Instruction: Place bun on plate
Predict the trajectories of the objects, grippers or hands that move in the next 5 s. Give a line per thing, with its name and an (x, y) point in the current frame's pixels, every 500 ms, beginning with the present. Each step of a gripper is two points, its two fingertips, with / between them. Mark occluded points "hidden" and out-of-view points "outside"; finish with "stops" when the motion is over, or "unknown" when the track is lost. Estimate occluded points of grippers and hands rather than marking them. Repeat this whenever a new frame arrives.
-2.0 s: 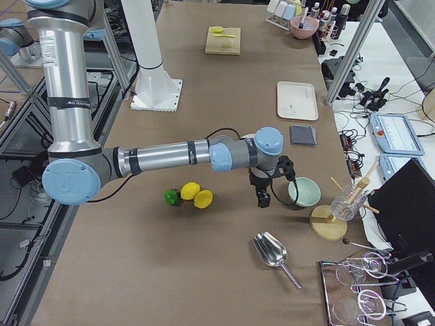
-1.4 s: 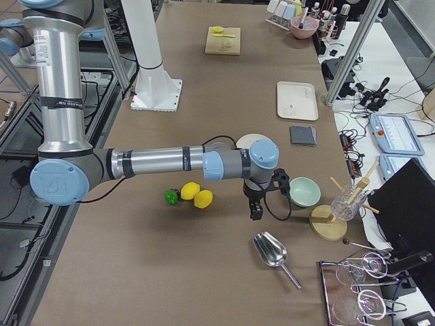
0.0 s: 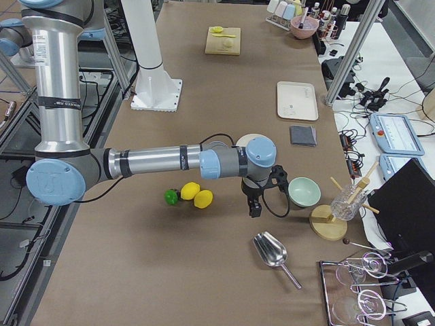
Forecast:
round cream plate: (253, 150) (253, 150) (253, 150) (253, 150) (253, 150) (253, 150) (253, 150) (253, 150) (252, 150) (252, 151) (250, 134)
robot's left gripper: outside outside outside outside outside/(250, 1) outside/(253, 3) stops
robot's right gripper: (247, 192)/(252, 214) (247, 191)/(253, 213) (248, 188)/(255, 209) (248, 182)/(256, 203) (253, 165)/(258, 183) (257, 162)/(261, 176) (259, 166)/(261, 176) (258, 162)/(261, 173) (256, 162)/(258, 171) (255, 167)/(256, 168) (260, 147)/(260, 148)

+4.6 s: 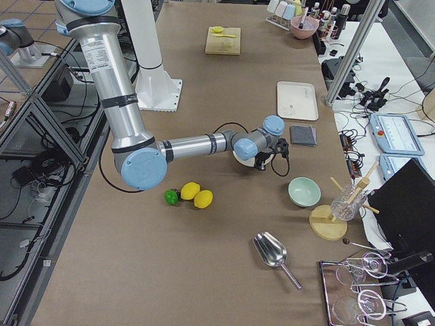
round cream plate: (252, 151) (249, 127) (246, 104) (241, 96) (236, 93) stops
small pale bun: (227, 43) (227, 43) (227, 43) (227, 43) (227, 43) (227, 43) (227, 43) (228, 47) (233, 59) (234, 78) (234, 92)
robot's left gripper: outside/(253, 4) outside/(256, 4) (249, 12)/(251, 16) (238, 27)/(240, 32) (231, 36)/(232, 42) (228, 40)/(228, 46) (227, 42)/(227, 47) (227, 45)/(227, 46) (235, 59)/(235, 61) (229, 80)/(229, 82) (234, 95)/(235, 98)
robot's right gripper: (256, 165)/(256, 166) (260, 138)/(260, 139) (248, 114)/(248, 115) (236, 106)/(236, 107) (232, 103)/(232, 103) (232, 101)/(232, 104) (236, 93)/(235, 105) (240, 89)/(239, 103) (253, 90)/(251, 105) (266, 99)/(266, 115) (265, 101)/(265, 118)

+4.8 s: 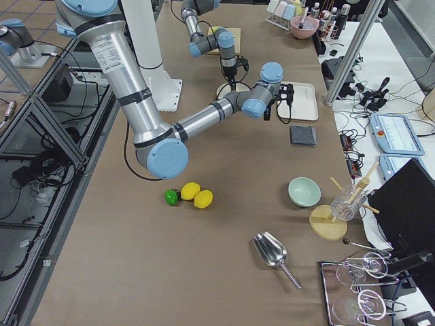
robot's left gripper: (231, 91)/(231, 93) (236, 96)/(236, 99) (236, 86)/(238, 94) (246, 49)/(246, 57) (252, 15)/(250, 22) outside/(251, 1) outside outside outside outside outside
robot's right gripper: (266, 100)/(266, 117) (264, 101)/(264, 118) (261, 103)/(261, 120) (261, 109)/(261, 126) (262, 119)/(261, 138) (263, 154)/(267, 174) (259, 192)/(267, 215) (256, 200)/(264, 223) (254, 200)/(262, 222) stops

